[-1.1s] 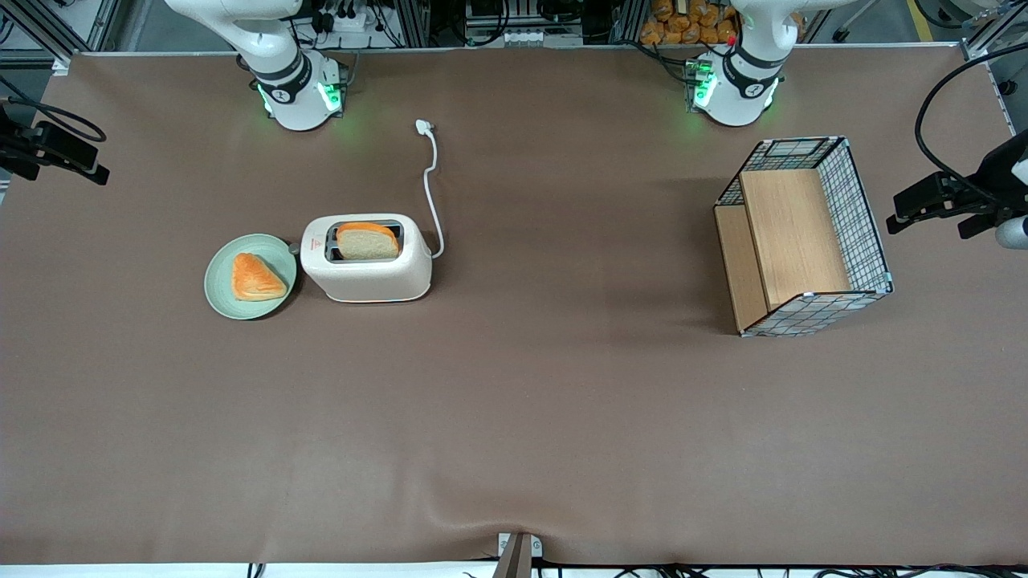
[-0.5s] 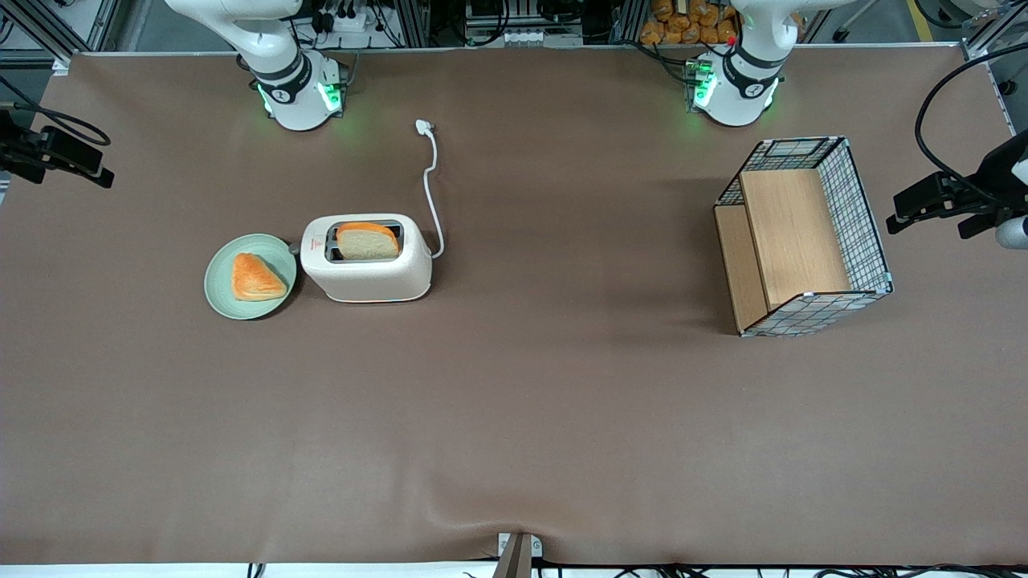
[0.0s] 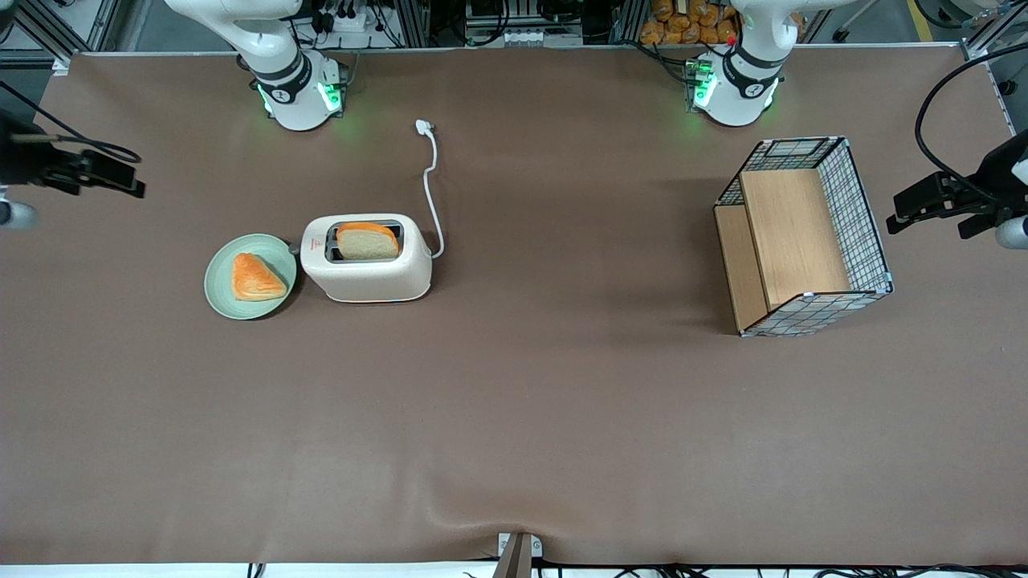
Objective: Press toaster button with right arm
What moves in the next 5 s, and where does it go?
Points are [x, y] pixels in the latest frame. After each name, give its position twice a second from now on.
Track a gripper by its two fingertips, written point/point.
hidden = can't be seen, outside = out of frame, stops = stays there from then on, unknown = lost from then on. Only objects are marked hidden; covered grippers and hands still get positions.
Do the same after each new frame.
gripper: [85, 189]/[143, 191] [159, 195]/[206, 195] [204, 203]/[242, 205] [255, 218]/[262, 219] [281, 232]/[281, 232] [290, 243]/[290, 243] [296, 245]/[297, 245] [301, 248]/[301, 248] [304, 253]/[304, 253] stops

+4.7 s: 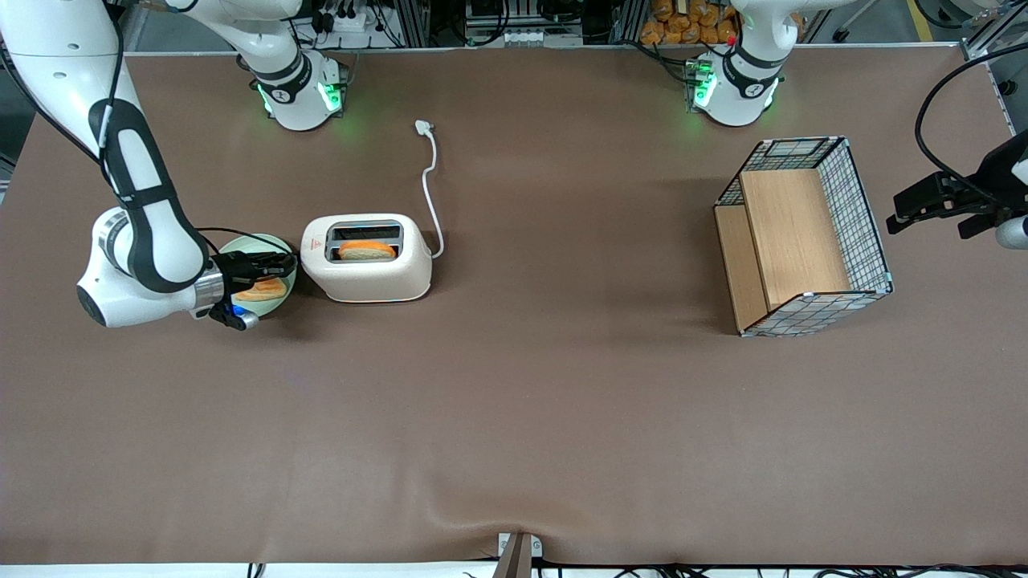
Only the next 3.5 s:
gripper: [305, 254]/[305, 254] [286, 265]/[291, 266] [214, 270]/[246, 270] [105, 268]/[159, 263] [89, 238]/[149, 232] [69, 197]/[130, 197] [57, 192]/[119, 195] [52, 184]/[114, 189]

